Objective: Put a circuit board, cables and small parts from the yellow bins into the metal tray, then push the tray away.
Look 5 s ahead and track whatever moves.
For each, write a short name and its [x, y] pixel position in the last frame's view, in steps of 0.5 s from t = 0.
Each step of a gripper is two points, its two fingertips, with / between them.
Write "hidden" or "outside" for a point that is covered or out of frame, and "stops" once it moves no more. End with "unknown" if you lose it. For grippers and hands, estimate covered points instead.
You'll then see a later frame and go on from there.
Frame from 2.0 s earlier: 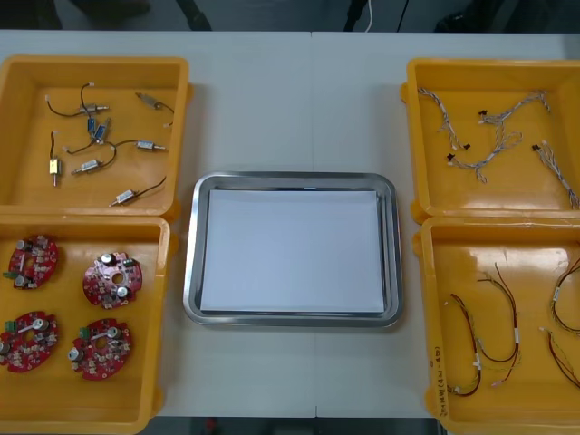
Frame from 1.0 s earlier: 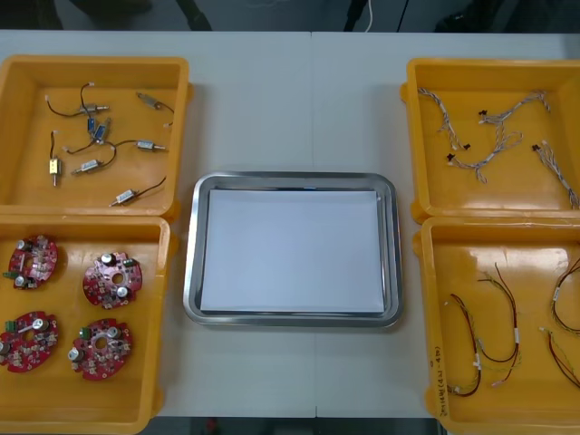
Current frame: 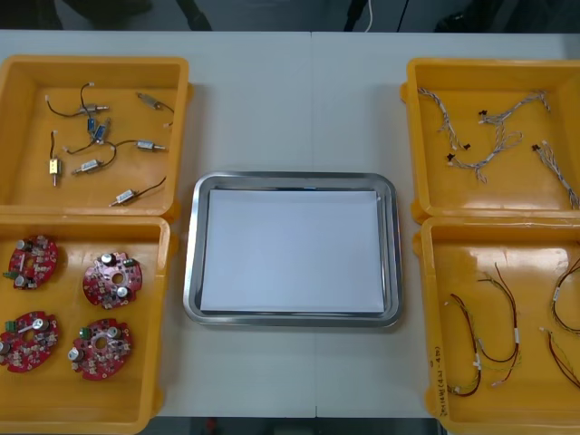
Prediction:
left gripper: outside outside outside outside outside outside [10, 258]/[0, 226] [11, 257]/[0, 226] [6, 269]/[0, 241] [5, 282]/[0, 258] [18, 297]/[3, 278]
right gripper: outside outside outside outside outside outside outside [560, 270]/[574, 247] [532, 289]/[544, 269] [508, 306]/[518, 288] [504, 312]/[512, 297]

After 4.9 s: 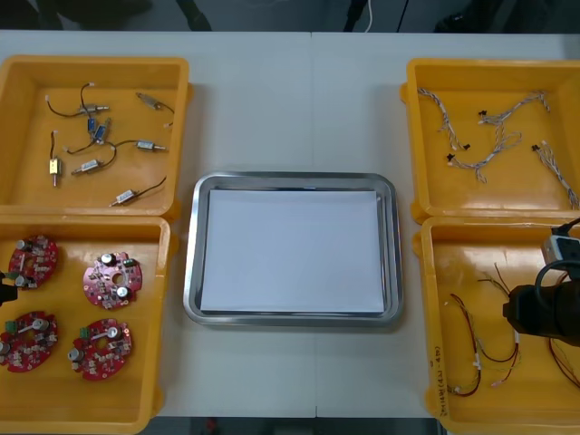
red round circuit board: [27, 342] [27, 342] [27, 342] [26, 343] [25, 344] [24, 345] [20, 348] [10, 342] [12, 326] [40, 305] [81, 288]
red, black and yellow cable: [510, 326] [510, 326] [510, 326] [510, 326] [510, 326] [510, 326] [509, 326] [514, 323] [545, 310] [569, 293] [567, 264]
left gripper: [16, 295]/[2, 275] [24, 309]/[9, 291] [27, 321]/[15, 300] [24, 324]/[15, 306] [21, 328]/[15, 312] [18, 332]/[14, 318] [13, 332]/[11, 323] [2, 323]/[2, 315] [7, 304]/[6, 296] [35, 281]/[34, 272] [78, 263]/[77, 255]
right gripper: [504, 312]/[512, 296] [503, 314]/[512, 298] [501, 322]/[510, 306] [500, 325]/[510, 311] [498, 329]/[510, 317] [497, 333]/[510, 322] [500, 336]/[506, 330] [507, 335]/[511, 329] [548, 323]/[551, 317] [573, 303]/[574, 298] [575, 272]/[576, 267]

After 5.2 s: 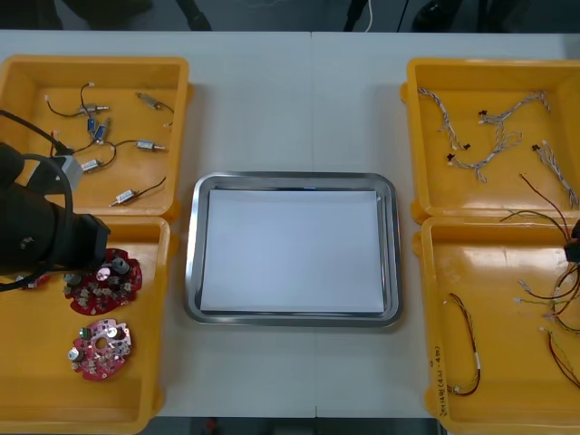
red round circuit board: [101, 282] [139, 274] [177, 266] [216, 257] [228, 265] [229, 274] [234, 271] stops
red, black and yellow cable: [560, 250] [530, 251] [500, 252] [470, 253] [467, 255] [466, 256] [465, 257] [465, 257] [457, 258] [410, 260] [356, 263]
left gripper: [98, 257]/[97, 249] [137, 252]/[136, 243] [176, 246]/[176, 238] [216, 240]/[215, 232] [227, 249]/[226, 241] [231, 259]/[230, 251] [234, 263]/[229, 248] [235, 264]/[228, 242] [224, 249]/[215, 223] [194, 227]/[186, 197] [136, 196]/[128, 161]
right gripper: [571, 257]/[574, 252] [541, 257]/[544, 252] [511, 257]/[514, 253] [480, 257]/[484, 253] [477, 260]/[481, 255] [476, 261]/[480, 256] [475, 262]/[479, 257] [475, 262]/[478, 257] [466, 262]/[470, 257] [420, 262]/[423, 258] [367, 265]/[370, 261]

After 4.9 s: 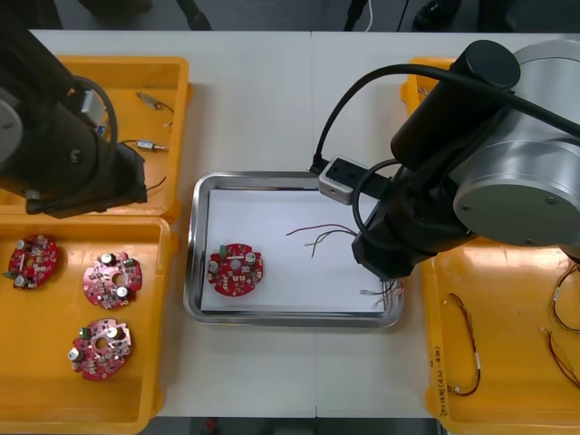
red, black and yellow cable: [359, 262] [345, 269] [332, 275] [323, 283] [325, 287] stops
left gripper: [145, 197]/[138, 161] [98, 194]/[89, 160] [50, 191]/[39, 158] [28, 185]/[16, 154] [53, 185]/[44, 158] [81, 190]/[76, 165] [108, 186]/[104, 163] [130, 187]/[128, 165] [129, 184]/[128, 161] [129, 185]/[129, 161] [131, 191]/[133, 165]
right gripper: [370, 264]/[373, 259] [355, 272]/[359, 267] [340, 280]/[344, 275] [330, 288]/[333, 284] [331, 294]/[337, 287] [330, 295]/[344, 281] [342, 283]/[356, 267] [354, 254]/[367, 236] [375, 200]/[387, 175] [419, 161]/[431, 132] [477, 135]/[488, 103]

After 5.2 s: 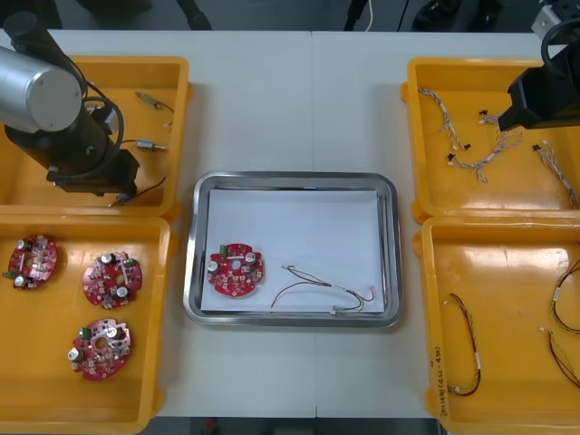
small silver solenoid with black wire: [130, 194] [130, 194] [135, 191] [130, 186] [124, 181] [107, 160] [98, 141] [116, 138] [153, 157] [189, 175] [219, 193]
left gripper: [132, 193]/[135, 167] [136, 200]/[138, 174] [131, 198]/[139, 181] [126, 190]/[135, 181] [120, 182]/[130, 180] [101, 162]/[113, 162] [91, 144]/[104, 145] [110, 141]/[123, 142] [147, 159]/[159, 160] [183, 177]/[195, 178] [214, 195]/[225, 196]
right gripper: [500, 125]/[511, 92] [544, 108]/[556, 68] [541, 123]/[564, 118] [527, 123]/[554, 129] [514, 123]/[545, 140] [504, 125]/[532, 147] [490, 128]/[515, 151] [482, 136]/[506, 157] [478, 149]/[500, 170] [481, 156]/[495, 168] [487, 160]/[492, 163]

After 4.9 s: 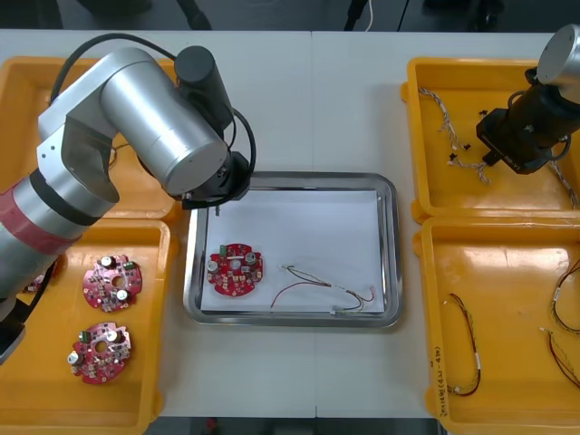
small silver solenoid with black wire: [217, 190] [225, 201] [229, 208] stops
white twisted cable: [490, 157] [497, 146] [511, 123] [513, 111] [493, 116] [473, 121] [430, 156] [387, 192] [343, 227] [339, 223] [335, 220]
left gripper: [212, 192]/[223, 193] [219, 203]/[231, 204] [220, 209]/[237, 206] [209, 204]/[236, 197] [188, 190]/[218, 181] [167, 175]/[199, 166] [125, 160]/[142, 141] [83, 146]/[85, 116] [41, 131]/[27, 92] [25, 141]/[12, 105] [13, 150]/[0, 116]
right gripper: [486, 160]/[490, 164] [495, 149]/[500, 153] [510, 124]/[516, 128] [514, 109]/[520, 113] [494, 112]/[500, 116] [474, 115]/[479, 119] [430, 153]/[436, 157] [386, 191]/[392, 195] [343, 229]/[348, 233] [341, 226]/[346, 229] [340, 223]/[345, 227]

